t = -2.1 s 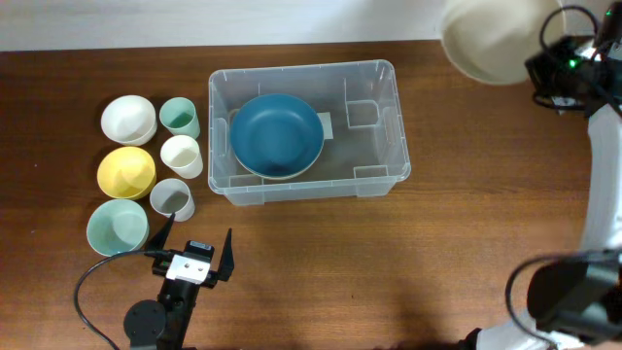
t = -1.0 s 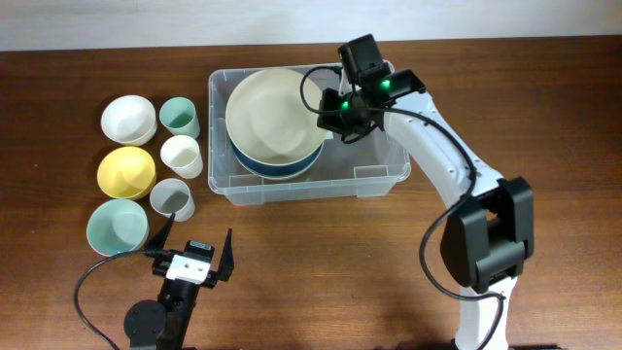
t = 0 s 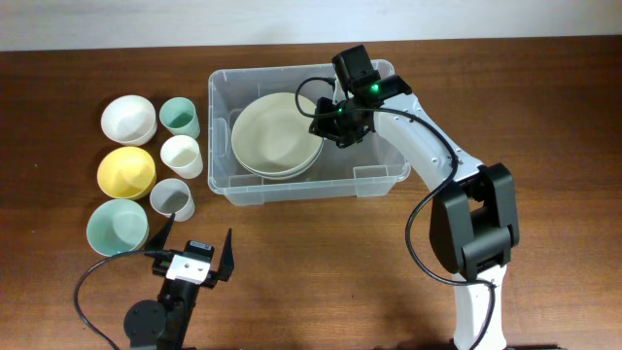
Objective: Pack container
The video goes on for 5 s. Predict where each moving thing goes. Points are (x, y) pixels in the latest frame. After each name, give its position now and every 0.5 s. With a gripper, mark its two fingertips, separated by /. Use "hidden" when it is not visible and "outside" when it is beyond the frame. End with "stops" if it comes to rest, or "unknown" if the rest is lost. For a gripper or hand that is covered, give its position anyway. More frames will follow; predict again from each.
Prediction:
robot's right gripper: (310, 129)/(323, 133) (310, 129)/(323, 133) (317, 131)/(317, 131) (319, 133)/(319, 133) (322, 130)/(324, 131) (320, 125)/(328, 128) (365, 80)/(398, 94) (523, 91)/(562, 127) (549, 140)/(594, 173) (545, 140)/(589, 172) (544, 139)/(587, 171)

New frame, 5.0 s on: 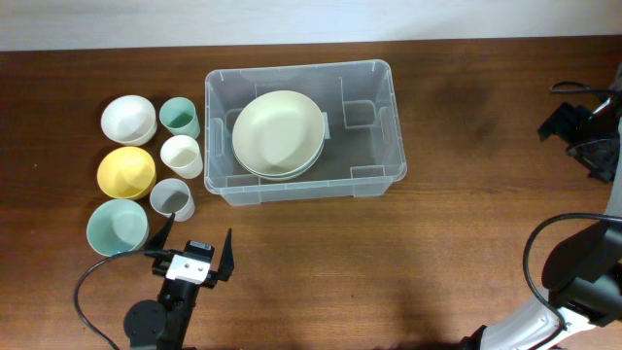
robot's left gripper: (175, 215)/(228, 230) (168, 209)/(223, 223) (136, 178)/(201, 191) (138, 122)/(195, 131) (55, 160)/(108, 133) (74, 235)/(112, 194) (93, 250)/(127, 208) (96, 270)/(120, 223) (107, 274)/(131, 230) stops

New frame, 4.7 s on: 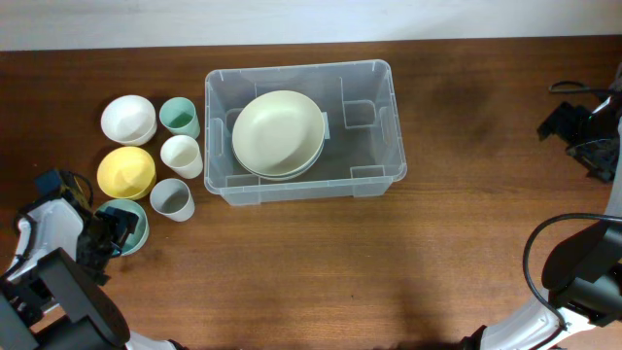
mint green bowl: (119, 227) (120, 227) (120, 227) (129, 227) (130, 227) (89, 216) (117, 105) (260, 91) (367, 128) (363, 133) (360, 138)
robot's left gripper: (109, 278)/(132, 235) (113, 270)/(128, 239) (117, 264)/(125, 247) (122, 255)/(122, 255) (121, 257)/(121, 257) (80, 249)/(80, 248) (112, 123)/(112, 123) (289, 83)/(289, 83) (340, 126)/(340, 126) (325, 136)/(326, 136) (330, 129)/(330, 129)

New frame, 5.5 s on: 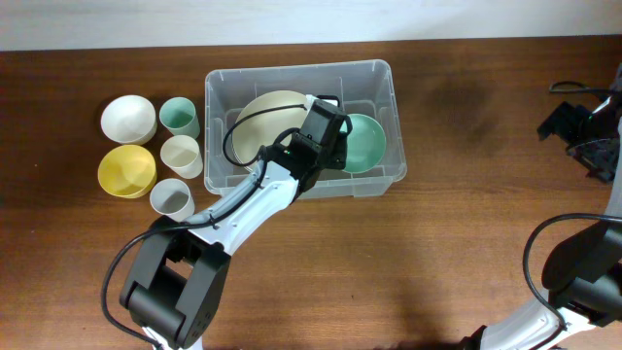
robot's left gripper: (331, 139)/(331, 139) (331, 132)/(333, 132) (331, 123)/(334, 123) (331, 130)/(335, 130) (327, 125)/(341, 127) (296, 77)/(337, 82) (133, 96)/(189, 78) (75, 188)/(109, 146) (96, 209)/(122, 168) (114, 223)/(138, 185) (114, 218)/(135, 183)

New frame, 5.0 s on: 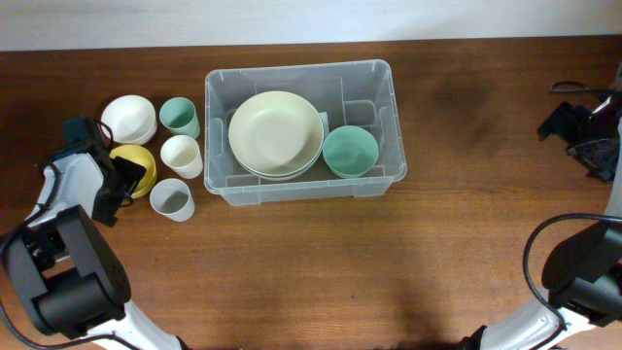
yellow bowl: (129, 171) (129, 171) (128, 176) (111, 177) (80, 130) (139, 94) (264, 79) (343, 83) (354, 112) (355, 129) (355, 135)
robot's left gripper: (114, 218)/(135, 183) (121, 219)/(138, 191) (120, 214)/(127, 201) (108, 214)/(108, 214) (53, 157)/(53, 157) (128, 94)/(128, 94) (266, 56)/(266, 56) (329, 100)/(329, 100) (329, 117)/(331, 117) (331, 135)/(332, 135) (332, 141)/(335, 141)

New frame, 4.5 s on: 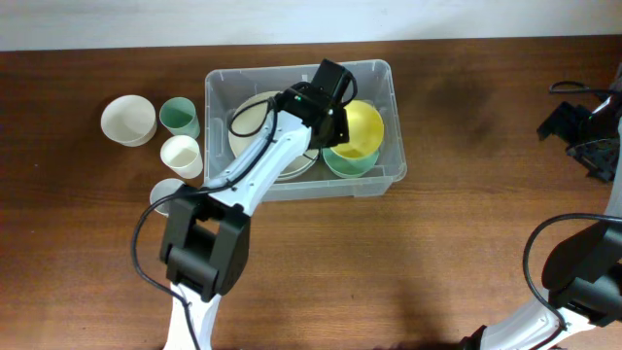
yellow bowl: (355, 129) (355, 135) (355, 141) (356, 143) (357, 145) (356, 147) stops
robot's left gripper: (331, 135)/(332, 135) (332, 141)/(335, 141) (331, 144)/(335, 144) (327, 147)/(336, 146) (333, 143)/(333, 143) (329, 144)/(338, 143) (326, 144)/(341, 143) (313, 93)/(342, 93) (178, 89)/(222, 76) (92, 111)/(134, 81) (112, 146)/(145, 115)

